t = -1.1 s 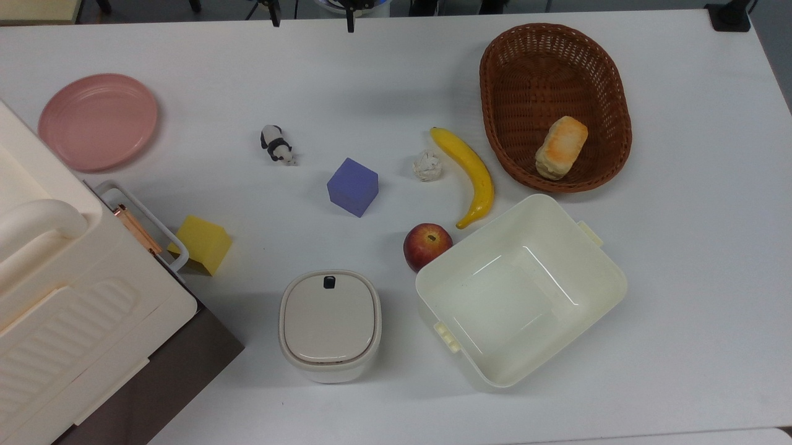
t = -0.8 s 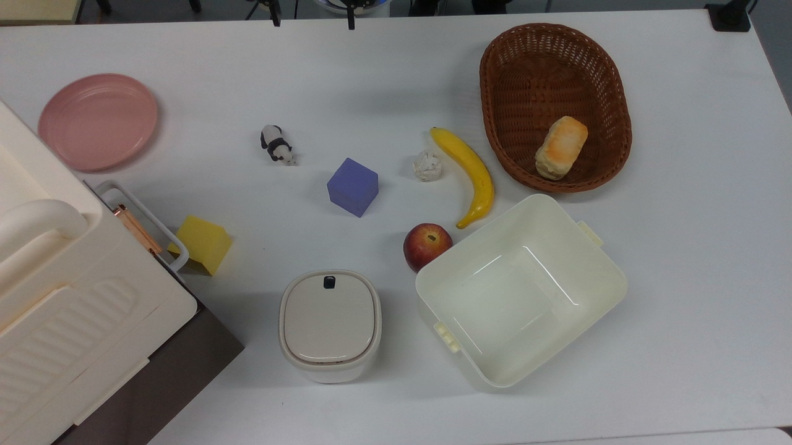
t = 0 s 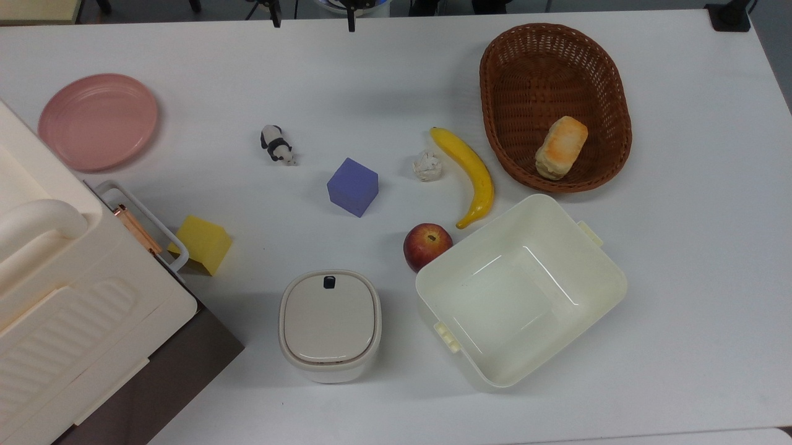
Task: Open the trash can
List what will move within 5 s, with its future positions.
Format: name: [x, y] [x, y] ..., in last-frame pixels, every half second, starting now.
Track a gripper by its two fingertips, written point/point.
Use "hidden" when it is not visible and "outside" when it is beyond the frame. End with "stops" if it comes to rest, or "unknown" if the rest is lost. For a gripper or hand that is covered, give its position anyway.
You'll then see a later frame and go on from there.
gripper: [282, 25]/[349, 29] [283, 27]/[349, 31] [309, 37]/[327, 38] [317, 55]/[317, 55] [318, 151]/[319, 151] [299, 230]/[300, 230] [312, 262]/[313, 262] [322, 282]/[323, 282] [328, 287]/[329, 287] stops

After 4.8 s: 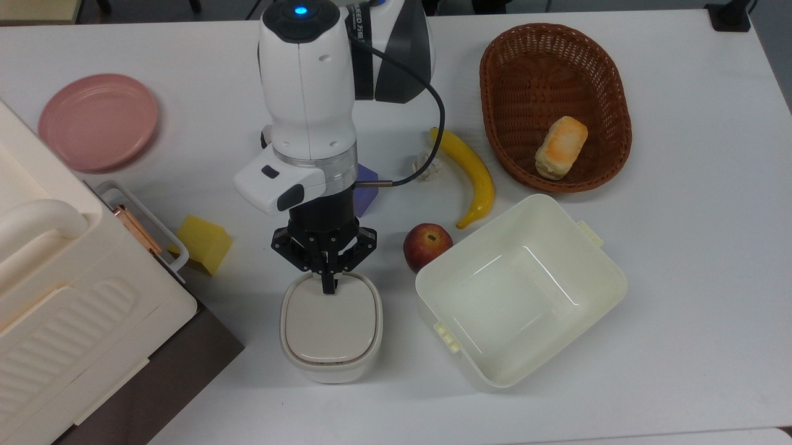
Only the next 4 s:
gripper: [330, 290]/[331, 290] [332, 290]/[332, 290] [332, 291]/[332, 291] [298, 257]/[298, 257] [295, 130]/[300, 131] [287, 68]/[342, 77] [280, 51]/[349, 62] [303, 45]/[371, 54] [298, 38]/[367, 47]

